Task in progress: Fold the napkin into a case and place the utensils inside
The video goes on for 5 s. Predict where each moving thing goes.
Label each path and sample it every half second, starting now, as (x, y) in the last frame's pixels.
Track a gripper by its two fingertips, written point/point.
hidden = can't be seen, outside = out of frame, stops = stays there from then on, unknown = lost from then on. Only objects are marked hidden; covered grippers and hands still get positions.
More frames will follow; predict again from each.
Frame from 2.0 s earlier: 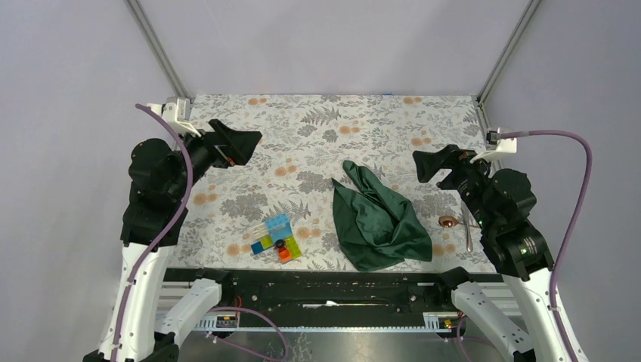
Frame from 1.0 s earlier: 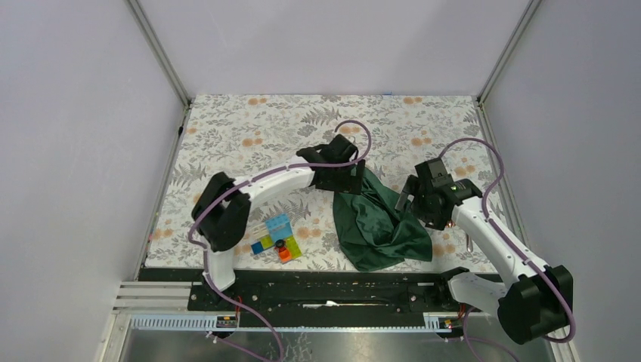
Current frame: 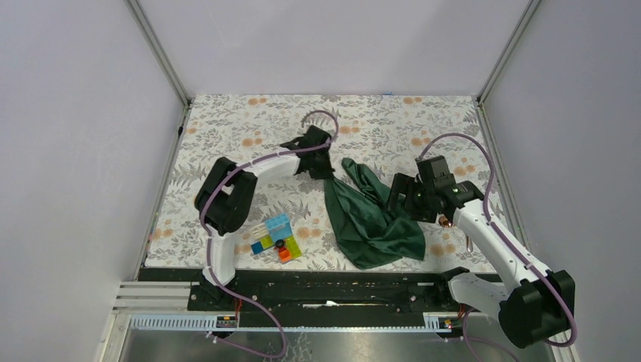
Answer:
dark green cloth napkin: (370, 220) (319, 185) (317, 184) (317, 184) (317, 184) (315, 183) (304, 179) (298, 112) (296, 109) (294, 135) (292, 161)
robot's left gripper: (332, 176)/(332, 176) (277, 155)/(277, 155) (281, 171)/(281, 171) (278, 168)/(278, 168) (276, 166)/(276, 166) (275, 167)/(275, 167) (262, 157)/(262, 157) (233, 66)/(233, 66) (209, 42)/(209, 42) (227, 181)/(227, 181) (231, 188)/(231, 188)
robot's right gripper: (384, 210)/(410, 217) (366, 220)/(387, 223) (353, 203)/(374, 212) (352, 206)/(368, 217) (349, 206)/(365, 217) (354, 210)/(354, 210) (352, 184)/(352, 184) (363, 64)/(363, 64) (368, 43)/(368, 43) (358, 200)/(358, 200) (358, 203)/(358, 203)

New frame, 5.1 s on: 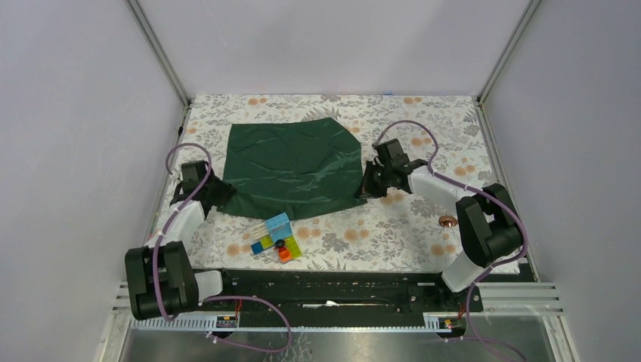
dark green cloth napkin: (291, 168) (291, 169) (292, 173) (292, 175) (293, 174) (295, 171) (302, 162) (310, 153) stops
robot's left gripper: (234, 190)/(234, 190) (230, 194)/(230, 194) (210, 217)/(223, 195) (218, 170)/(233, 148) (235, 167)/(247, 146) (237, 161)/(248, 140) (252, 145)/(261, 125) (259, 131)/(268, 112) (251, 137)/(265, 119) (247, 147)/(263, 130) (244, 158)/(265, 145)
robot's right gripper: (355, 196)/(355, 196) (356, 203)/(356, 203) (353, 203)/(374, 207) (349, 140)/(370, 146) (346, 139)/(358, 149) (341, 134)/(342, 136) (361, 119)/(361, 119) (364, 106)/(368, 114) (356, 99)/(357, 104) (369, 73)/(378, 83) (374, 115)/(390, 127)

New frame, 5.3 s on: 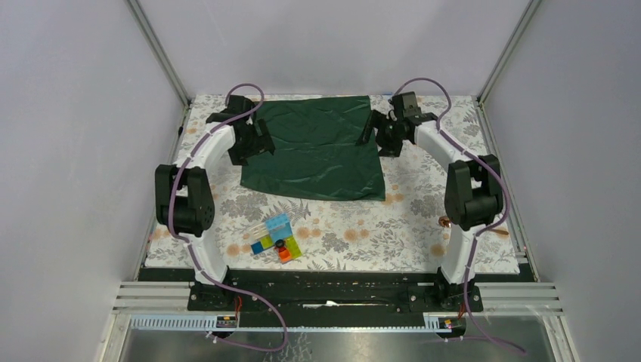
robot's left gripper: (247, 163)/(271, 154) (258, 166)/(281, 156) (254, 179)/(277, 170) (234, 186)/(258, 174) (246, 176)/(269, 165) (249, 186)/(270, 175) (233, 200)/(252, 185) (219, 210)/(236, 190) (210, 200)/(229, 181) (219, 187)/(241, 170) (223, 182)/(247, 169)
robot's right gripper: (357, 145)/(377, 154) (344, 166)/(362, 175) (344, 170)/(362, 181) (347, 174)/(368, 183) (346, 179)/(367, 186) (345, 178)/(365, 185) (355, 182)/(378, 190) (366, 183)/(388, 195) (373, 176)/(394, 192) (377, 185)/(396, 200) (381, 190)/(394, 201)

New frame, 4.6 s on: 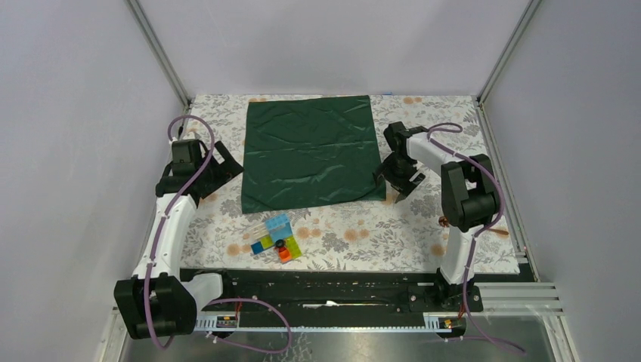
dark green cloth napkin: (311, 153) (311, 153) (311, 153) (312, 154) (313, 156) (311, 156) (311, 156) (311, 156) (311, 156) (308, 151) (299, 137)
robot's left gripper: (220, 185)/(242, 169) (223, 182)/(248, 169) (225, 183)/(250, 170) (224, 182)/(249, 170) (225, 192)/(249, 177) (235, 215)/(249, 200) (239, 212)/(248, 201) (240, 217)/(249, 206) (243, 214)/(248, 208) (246, 207)/(246, 207) (238, 148)/(238, 148)
robot's right gripper: (378, 187)/(396, 201) (380, 191)/(393, 201) (380, 193)/(390, 201) (384, 197)/(386, 200) (383, 198)/(383, 198) (371, 196)/(371, 196) (367, 195)/(367, 195) (365, 194)/(365, 194) (365, 194)/(365, 194) (365, 194)/(365, 194) (367, 154)/(367, 154)

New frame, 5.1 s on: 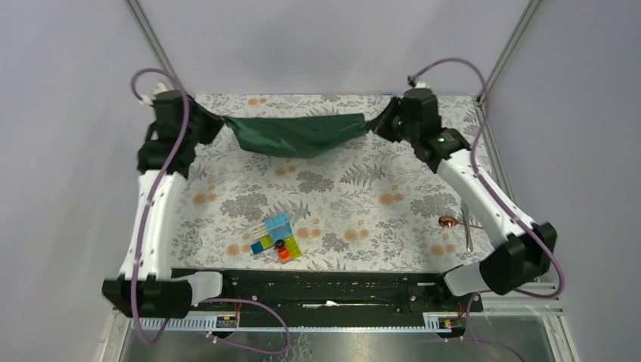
dark green cloth napkin: (296, 133) (286, 128) (302, 162) (309, 140) (309, 150) (309, 155) stops
robot's left gripper: (224, 119)/(224, 119) (184, 67)/(184, 67) (232, 89)/(232, 89) (242, 100)/(242, 100) (247, 146)/(247, 146) (243, 163)/(243, 163) (244, 175)/(244, 175) (244, 176)/(244, 176) stops
robot's right gripper: (368, 125)/(368, 125) (391, 65)/(391, 65) (366, 79)/(366, 79) (370, 93)/(370, 93) (371, 129)/(371, 129) (375, 158)/(375, 158) (376, 167)/(376, 167) (375, 168)/(375, 168) stops

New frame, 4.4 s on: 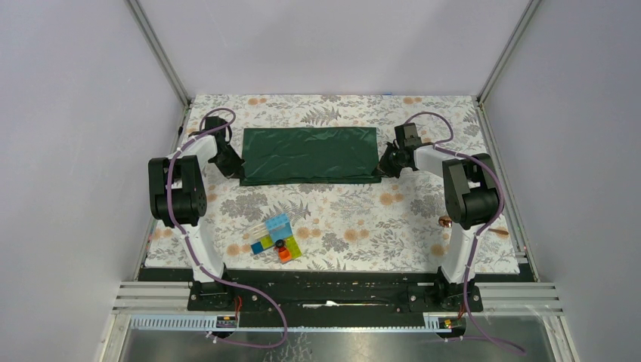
robot's left gripper: (243, 177)/(243, 177) (243, 180)/(244, 179) (241, 180)/(243, 179) (233, 175)/(239, 171) (242, 177)/(256, 166) (240, 180)/(258, 166) (239, 179)/(259, 164) (241, 175)/(263, 162) (239, 180)/(258, 164) (256, 134)/(271, 117) (256, 136)/(265, 118)
robot's right gripper: (373, 174)/(373, 174) (373, 173)/(374, 174) (373, 172)/(374, 173) (371, 170)/(378, 174) (363, 162)/(378, 168) (358, 166)/(375, 172) (354, 163)/(370, 169) (355, 165)/(373, 171) (351, 168)/(371, 175) (331, 122)/(348, 130) (341, 122)/(353, 133)

